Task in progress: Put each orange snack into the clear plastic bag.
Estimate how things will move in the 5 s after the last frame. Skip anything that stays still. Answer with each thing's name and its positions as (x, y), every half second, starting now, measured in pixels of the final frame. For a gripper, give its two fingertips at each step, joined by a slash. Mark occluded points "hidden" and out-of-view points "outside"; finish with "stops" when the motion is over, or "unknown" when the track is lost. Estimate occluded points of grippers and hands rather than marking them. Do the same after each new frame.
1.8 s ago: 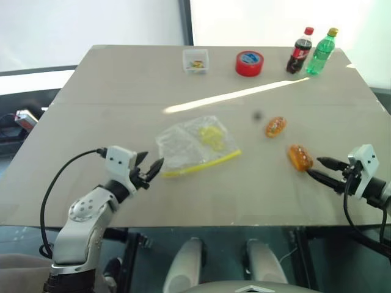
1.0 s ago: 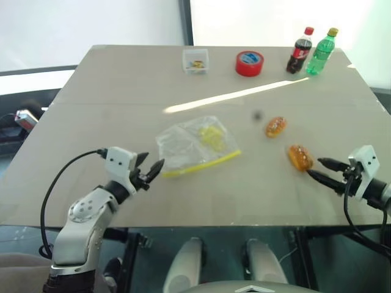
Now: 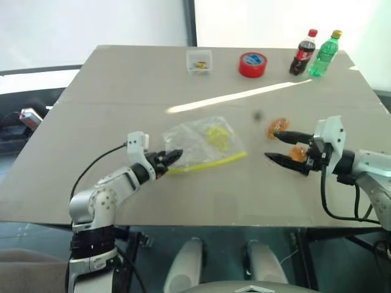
clear plastic bag with yellow zip: (202, 145) (204, 144) (206, 143) (206, 134) (203, 122) (200, 120) (199, 120) (200, 117) (201, 115) stops
orange bread snack: (278, 128) (277, 128) (276, 127) (276, 127) (276, 126) (275, 126) (275, 126) (274, 126) (273, 126) stops
left gripper: (166, 153)/(183, 150) (172, 153)/(184, 151) (178, 154)/(186, 151) (166, 137)/(175, 138) (190, 131)/(197, 139) (189, 130)/(195, 140) (186, 132)/(189, 138) (185, 134)/(187, 137) (186, 134)/(188, 136) stops
right gripper: (273, 134)/(265, 154) (259, 140)/(255, 153) (246, 145)/(245, 153) (236, 139)/(237, 142) (232, 128)/(232, 131) (229, 126)/(229, 129) (230, 125)/(227, 132) (228, 122)/(225, 128) (226, 121)/(224, 124) (224, 122)/(223, 124) (221, 121)/(219, 124)

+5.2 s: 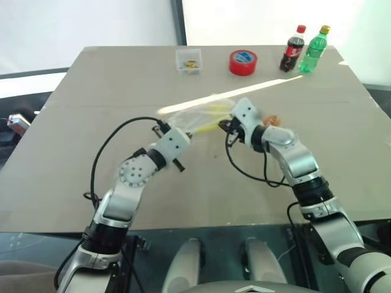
clear plastic bag with yellow zip: (201, 115) (204, 121) (203, 120) (204, 119) (205, 116) (206, 114) (205, 115) (218, 116) (217, 117) (218, 117) (211, 113)
orange bread snack: hidden (296, 156) (297, 156) (299, 156) (298, 156) (298, 155) (263, 146) (241, 135) (243, 134) (244, 132) (240, 127)
left gripper: (189, 133)/(191, 135) (195, 139)/(197, 140) (193, 134)/(196, 136) (192, 130)/(195, 132) (191, 128)/(194, 130) (191, 126)/(193, 128) (193, 130)/(195, 132) (202, 132)/(205, 134) (202, 131)/(204, 132) (203, 130)/(205, 132) (210, 136)/(212, 137)
right gripper: (220, 121)/(218, 125) (205, 129)/(205, 133) (217, 121)/(213, 138) (242, 124)/(235, 148) (276, 142)/(267, 158) (304, 156)/(294, 163) (272, 146)/(264, 154) (249, 136)/(243, 142) (250, 134)/(244, 141) (251, 133)/(246, 140) (245, 126)/(239, 133)

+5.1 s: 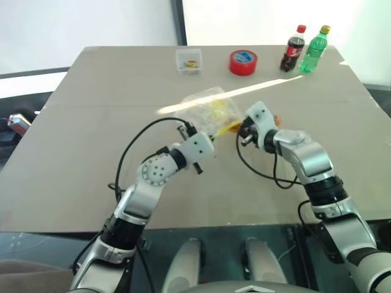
clear plastic bag with yellow zip: (210, 112) (218, 114) (218, 119) (222, 120) (219, 126) (208, 131) (201, 126) (194, 121) (197, 120) (200, 119) (203, 120)
orange bread snack: (239, 126) (236, 116) (226, 123) (219, 120) (214, 126) (202, 133) (194, 130) (185, 128) (187, 126) (190, 124) (194, 125)
orange bread snack: (271, 125) hidden (271, 125) (271, 125) (271, 125) (271, 125) (269, 126) (268, 128) (260, 120) (247, 115) (227, 126)
left gripper: (211, 137)/(214, 139) (208, 137)/(210, 139) (215, 136)/(218, 138) (220, 137)/(222, 139) (207, 136)/(209, 138) (184, 131)/(186, 132) (180, 129)/(183, 131) (177, 128)/(179, 129) (181, 127)/(183, 129) (186, 127)/(189, 129) (191, 129)/(194, 131)
right gripper: (244, 125)/(238, 132) (243, 115)/(238, 123) (233, 123)/(228, 130) (228, 119)/(222, 127) (254, 118)/(244, 129) (286, 121)/(273, 127) (278, 122)/(265, 128) (271, 123)/(256, 129) (263, 119)/(251, 125) (251, 117)/(242, 123) (230, 129)/(223, 133)

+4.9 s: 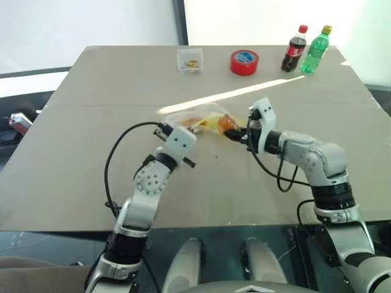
clear plastic bag with yellow zip: (203, 120) (203, 121) (207, 123) (211, 124) (213, 125) (212, 124) (219, 121) (239, 114) (239, 117) (238, 119) (237, 121)
orange bread snack: (193, 124) (197, 127) (199, 128) (200, 129) (200, 129) (200, 130) (210, 129) (234, 125) (230, 129) (228, 130) (227, 131)
orange bread snack: (228, 125) (224, 128) (225, 131) (227, 131) (229, 131) (228, 129) (236, 127) (255, 121) (250, 126) (246, 128) hidden
left gripper: (190, 128)/(192, 130) (196, 133)/(199, 135) (201, 137)/(203, 139) (201, 137)/(204, 139) (202, 137)/(204, 139) (201, 138)/(204, 140) (202, 126)/(205, 128) (206, 95)/(208, 97) (215, 100)/(217, 103) (216, 113)/(218, 115) (217, 115)/(219, 118)
right gripper: (231, 128)/(224, 133) (227, 131)/(221, 135) (229, 129)/(222, 134) (241, 130)/(230, 141) (257, 133)/(244, 150) (253, 123)/(248, 132) (261, 110)/(259, 115) (286, 83)/(282, 92) (247, 88)/(243, 109) (227, 92)/(225, 115) (222, 104)/(223, 125)

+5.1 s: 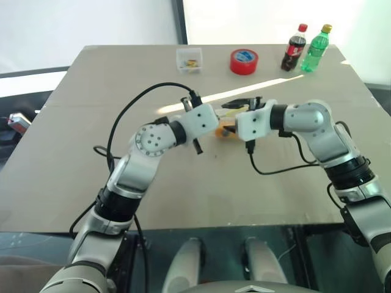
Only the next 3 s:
clear plastic bag with yellow zip: (237, 121) (237, 122) (237, 122) (237, 122) (237, 121) (238, 121) (239, 106)
orange bread snack: (227, 131) (227, 131) (227, 131) (227, 130) (227, 130) (228, 128) (230, 115)
orange bread snack: hidden hidden hidden hidden (246, 127) (247, 126) (251, 111)
left gripper: (217, 115)/(219, 118) (218, 116)/(219, 118) (218, 117)/(220, 119) (218, 117)/(220, 119) (217, 116)/(218, 119) (216, 116)/(218, 118) (210, 92)/(212, 95)
right gripper: (221, 106)/(223, 127) (220, 114)/(221, 121) (221, 115)/(222, 121) (228, 115)/(229, 118) (246, 111)/(247, 114) (267, 106)/(268, 110) (279, 82)/(279, 86)

